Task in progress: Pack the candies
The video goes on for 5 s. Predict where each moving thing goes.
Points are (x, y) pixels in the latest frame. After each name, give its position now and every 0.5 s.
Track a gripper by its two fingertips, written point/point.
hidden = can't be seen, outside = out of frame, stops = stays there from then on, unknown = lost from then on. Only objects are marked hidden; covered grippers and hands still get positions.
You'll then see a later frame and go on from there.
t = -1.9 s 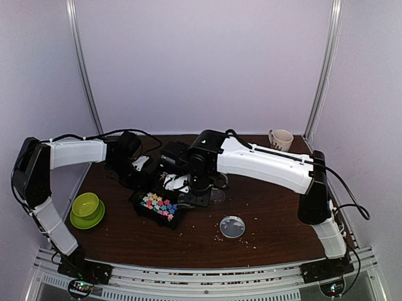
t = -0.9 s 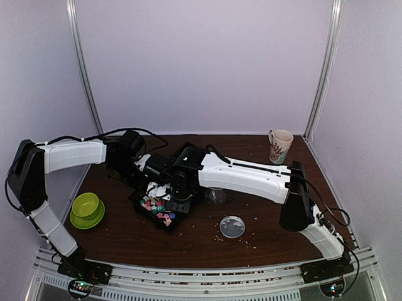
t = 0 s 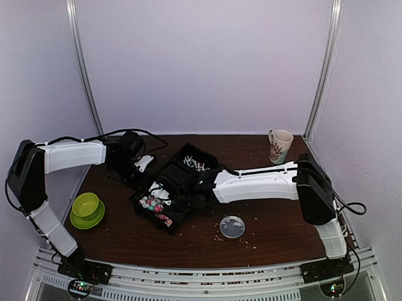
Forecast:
metal scoop: (165, 204) (168, 206) (170, 205) (179, 194) (204, 166) (229, 168) (241, 172) (243, 177) (242, 180) (240, 181) (238, 180)
robot's right gripper: (168, 210)/(169, 208) (176, 213)/(177, 212) (180, 213)/(181, 211) (188, 203)/(189, 202) (215, 175)/(217, 174) (243, 175)/(244, 173) (252, 181)/(253, 179) stops

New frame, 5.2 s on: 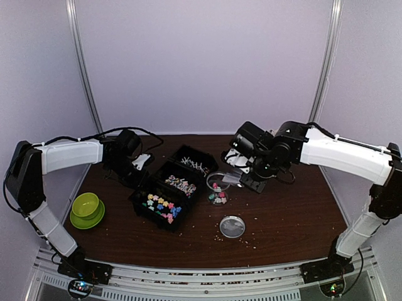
metal scoop: (237, 180) (237, 176) (218, 180) (202, 193) (189, 204) (182, 208) (179, 211) (174, 214) (167, 215) (166, 214) (166, 211)
robot's right gripper: (249, 181)/(251, 179) (248, 178)/(250, 176) (229, 183)/(230, 180) (208, 195)/(208, 193) (202, 204)/(202, 201) (196, 203)/(196, 201) (197, 207)/(197, 204) (191, 207)/(191, 205) (185, 206)/(185, 204) (177, 211)/(177, 208) (176, 208)/(177, 206)

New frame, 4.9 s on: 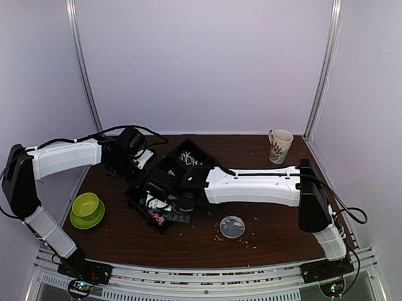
metal scoop: (167, 213) (160, 204) (156, 204) (157, 205) (161, 206) (169, 196) (182, 179) (208, 170) (230, 172) (240, 179) (241, 182)
robot's right gripper: (177, 208)/(178, 206) (165, 207)/(165, 205) (160, 209)/(161, 208) (163, 214)/(164, 212) (167, 214)/(168, 212) (179, 209)/(180, 207) (191, 187)/(193, 185) (217, 177)/(218, 176) (241, 178)/(243, 176) (251, 182)/(252, 180) (250, 183)/(252, 181)

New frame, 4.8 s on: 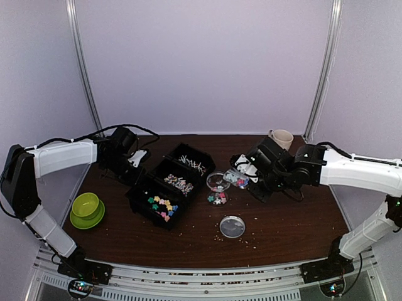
black three-compartment candy bin: (171, 186) (171, 186) (171, 186) (171, 186) (170, 186) (169, 188) (167, 190) (166, 191) (166, 191) (167, 197) (166, 188)
metal scoop: (241, 181) (241, 182) (239, 180) (237, 179) (233, 179) (220, 180) (200, 187) (187, 193) (186, 196) (203, 167) (203, 168)
robot's left gripper: (144, 185)/(146, 186) (144, 185)/(146, 186) (144, 185)/(146, 186) (144, 185)/(146, 186) (144, 185)/(146, 186) (142, 186)/(144, 186) (137, 190)/(139, 191) (137, 188)/(139, 189) (137, 189)/(139, 190) (142, 203)/(144, 203) (146, 204)/(147, 203)
robot's right gripper: (252, 185)/(253, 183) (250, 185)/(252, 183) (251, 182)/(252, 180) (248, 180)/(249, 178) (247, 180)/(248, 178) (229, 175)/(230, 173) (210, 188)/(211, 186) (205, 187)/(206, 185) (206, 188)/(206, 186) (214, 168)/(215, 165) (216, 169)/(217, 167)

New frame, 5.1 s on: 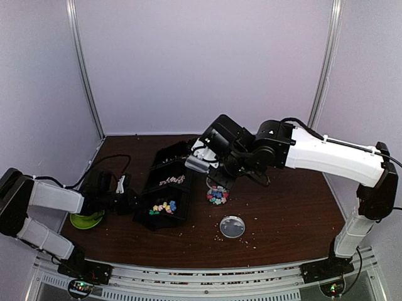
black three-compartment candy bin: (166, 186) (165, 187) (162, 191) (161, 193) stops
metal scoop: (203, 168) (205, 169) (195, 179) (188, 190) (180, 200) (171, 204) (173, 195) (175, 193) (169, 194) (166, 192) (163, 190)
robot's left gripper: (147, 204)/(148, 203) (143, 201)/(144, 200) (135, 201)/(137, 201) (136, 197)/(138, 197) (136, 197)/(138, 198) (134, 196)/(136, 197) (132, 195)/(133, 196) (129, 195)/(131, 196) (129, 196)/(131, 197) (129, 195)/(131, 196) (134, 198)/(135, 198)
robot's right gripper: (216, 169)/(217, 167) (217, 171)/(218, 168) (208, 179)/(209, 176) (204, 192)/(205, 189) (200, 192)/(200, 190) (188, 197)/(188, 195) (186, 196)/(186, 194) (182, 197)/(183, 196) (177, 199)/(178, 198) (174, 201)/(175, 200) (172, 198)/(174, 197)

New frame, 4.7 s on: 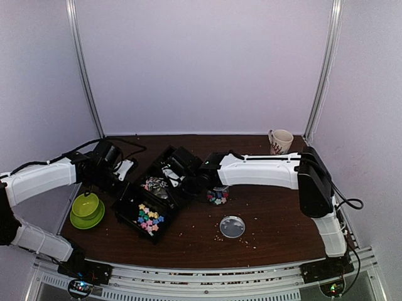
metal scoop: (163, 191) (163, 190) (163, 190) (164, 190) (164, 188) (165, 187) (166, 185) (169, 180) (173, 174) (191, 164) (221, 163)
robot's right gripper: (173, 200)/(174, 199) (173, 197)/(174, 196) (170, 198)/(172, 197) (171, 201)/(173, 200) (173, 193)/(174, 192) (177, 194)/(178, 192) (177, 192)/(179, 190) (180, 192)/(181, 190) (182, 178)/(183, 177) (195, 168)/(196, 167) (234, 170)/(236, 168)

